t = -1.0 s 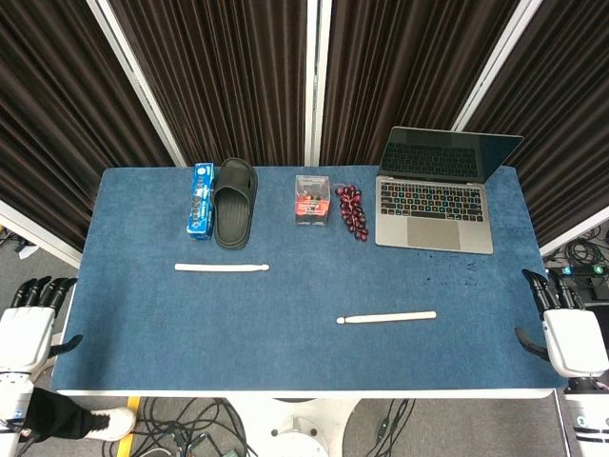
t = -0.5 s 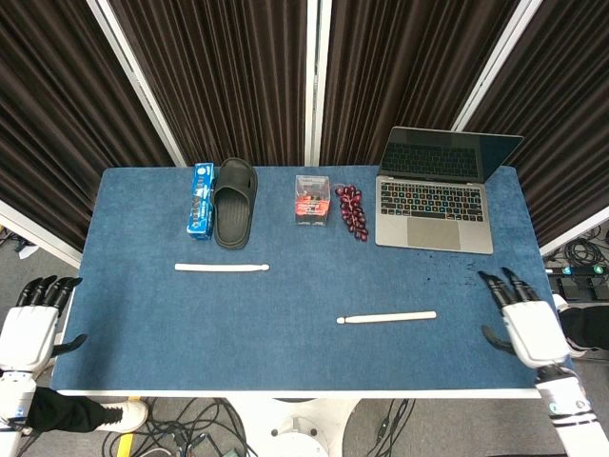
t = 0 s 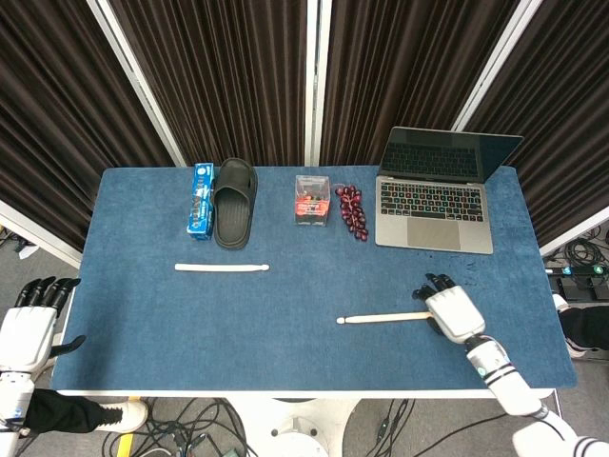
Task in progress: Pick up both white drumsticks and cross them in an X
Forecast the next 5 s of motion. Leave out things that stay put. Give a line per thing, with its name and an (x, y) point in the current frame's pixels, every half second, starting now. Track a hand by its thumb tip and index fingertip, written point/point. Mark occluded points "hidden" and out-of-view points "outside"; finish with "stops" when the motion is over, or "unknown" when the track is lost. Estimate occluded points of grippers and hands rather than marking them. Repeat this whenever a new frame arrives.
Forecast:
white drumstick: (222, 268) (222, 268) (222, 268) (222, 268) (222, 268) (222, 268) (222, 268) (222, 268) (222, 261) (226, 253) (234, 268)
white drumstick: (386, 317) (386, 317) (386, 317) (386, 317) (400, 288) (440, 243) (442, 250) (442, 253) (442, 255) (444, 261) (434, 280)
left robot hand: (85, 336)/(80, 279) (87, 336)/(83, 279) (87, 336)/(82, 279) (87, 333)/(82, 276) (130, 309)/(136, 260) (183, 288)/(193, 252) (186, 276)/(197, 250) (187, 274)/(196, 252) (189, 274)/(197, 256) (194, 278)/(199, 262) (202, 296)/(207, 281)
right robot hand: (427, 318)/(413, 295) (416, 322)/(403, 303) (420, 321)/(408, 303) (418, 321)/(408, 306) (433, 298)/(427, 283) (473, 262)/(470, 245) (474, 268)/(472, 252) (474, 270)/(473, 255) (475, 272)/(473, 257) (475, 281)/(473, 266) (463, 302)/(462, 287)

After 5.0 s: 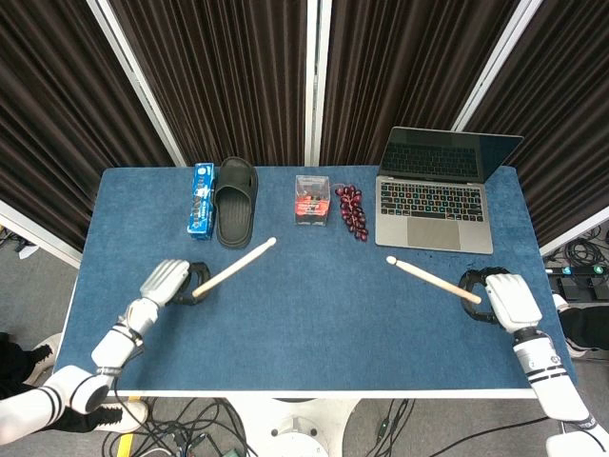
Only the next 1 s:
white drumstick: (234, 268) (279, 276) (313, 285)
white drumstick: (434, 280) (364, 290) (308, 299)
left robot hand: (202, 296)/(207, 281) (241, 308)/(249, 292) (272, 311)/(283, 294)
right robot hand: (463, 302)/(462, 287) (392, 308)/(389, 292) (340, 309)/(336, 294)

